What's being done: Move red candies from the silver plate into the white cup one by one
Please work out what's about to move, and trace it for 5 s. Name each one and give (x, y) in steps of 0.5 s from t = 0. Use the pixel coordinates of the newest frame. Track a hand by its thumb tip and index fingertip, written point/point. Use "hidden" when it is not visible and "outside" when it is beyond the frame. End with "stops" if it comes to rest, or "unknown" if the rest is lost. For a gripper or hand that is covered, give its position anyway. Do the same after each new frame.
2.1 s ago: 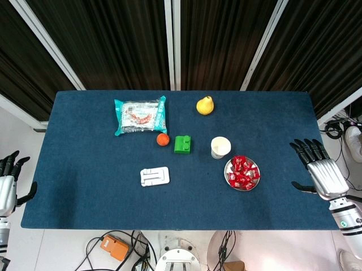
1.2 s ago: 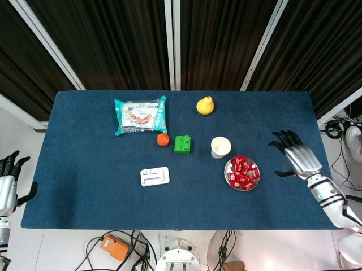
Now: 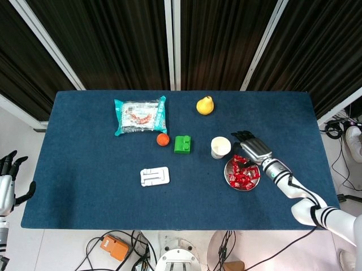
red wrapped candy: (240, 159) (240, 159) (240, 155) (229, 142) (222, 141) (218, 148) stops
right robot hand: (238, 164)/(234, 152) (238, 165)/(235, 154) (238, 160)/(235, 150) (227, 146)/(225, 137) (222, 146)/(217, 139) (230, 152)/(221, 139) (242, 169)/(234, 156) (245, 180)/(238, 169) (242, 180)/(235, 170) stops

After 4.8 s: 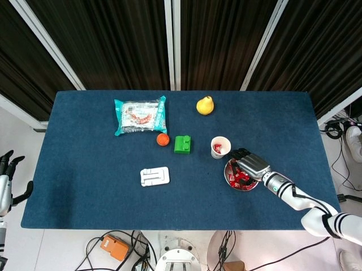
red wrapped candy: (242, 176) (242, 174) (242, 168) (238, 155) (227, 145) (222, 146) (219, 148) stops
right robot hand: (240, 181)/(235, 173) (240, 180)/(236, 172) (240, 173)/(237, 166) (237, 159)/(235, 151) (228, 149)/(225, 142) (222, 150)/(220, 143) (228, 150)/(219, 135) (249, 167)/(239, 151) (259, 181)/(250, 167) (257, 183)/(250, 172) (254, 182)/(249, 172)

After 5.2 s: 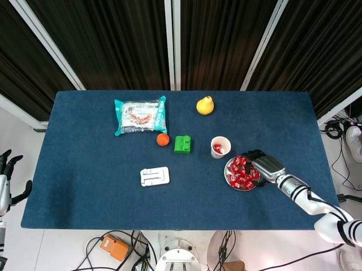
red wrapped candy: (255, 174) (253, 175) (252, 174) (249, 165) (236, 152) (222, 146) (218, 148) stops
right robot hand: (253, 182)/(248, 172) (251, 182)/(246, 173) (250, 180)/(246, 171) (249, 170)/(245, 161) (236, 156)/(233, 147) (223, 150)/(220, 142) (221, 152)/(216, 144) (231, 158)/(224, 148) (251, 172)/(243, 160) (253, 177)/(245, 164) (248, 175)/(238, 162)

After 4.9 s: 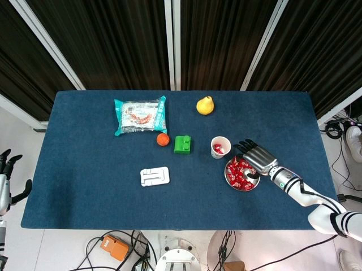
red wrapped candy: (241, 171) (242, 171) (242, 171) (243, 172) (245, 172) (247, 158) (230, 140) (218, 147) stops
right robot hand: (248, 175)/(238, 161) (247, 177)/(238, 167) (245, 177)/(238, 168) (245, 176)/(240, 169) (245, 176)/(241, 169) (246, 163)/(242, 155) (230, 145)/(226, 137) (219, 151)/(214, 144) (225, 150)/(217, 141) (244, 161)/(235, 146) (252, 177)/(242, 158)

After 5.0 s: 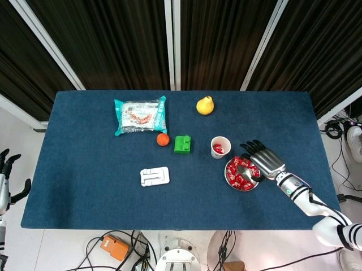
red wrapped candy: (232, 169) (232, 169) (236, 172) (240, 172) (242, 170) (243, 162) (240, 151) (222, 142) (218, 147) (221, 149) (222, 150)
right robot hand: (252, 177)/(242, 158) (241, 178)/(232, 162) (240, 178)/(232, 166) (241, 177)/(236, 168) (242, 174)/(238, 167) (241, 166)/(238, 161) (237, 153)/(235, 149) (221, 145)/(218, 139) (226, 151)/(220, 143) (248, 169)/(240, 151) (253, 181)/(244, 164)

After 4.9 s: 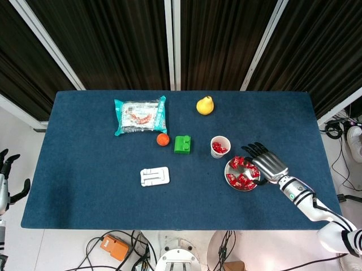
red wrapped candy: (243, 180) (243, 180) (243, 179) (245, 178) (249, 175) (249, 165) (245, 152) (226, 145) (219, 147) stops
right robot hand: (253, 181)/(244, 163) (249, 182)/(241, 170) (247, 184)/(239, 172) (245, 182)/(241, 173) (246, 176)/(243, 171) (245, 169)/(243, 164) (243, 154)/(241, 149) (224, 146)/(222, 141) (221, 146)/(214, 137) (241, 155)/(232, 141) (249, 167)/(239, 152)

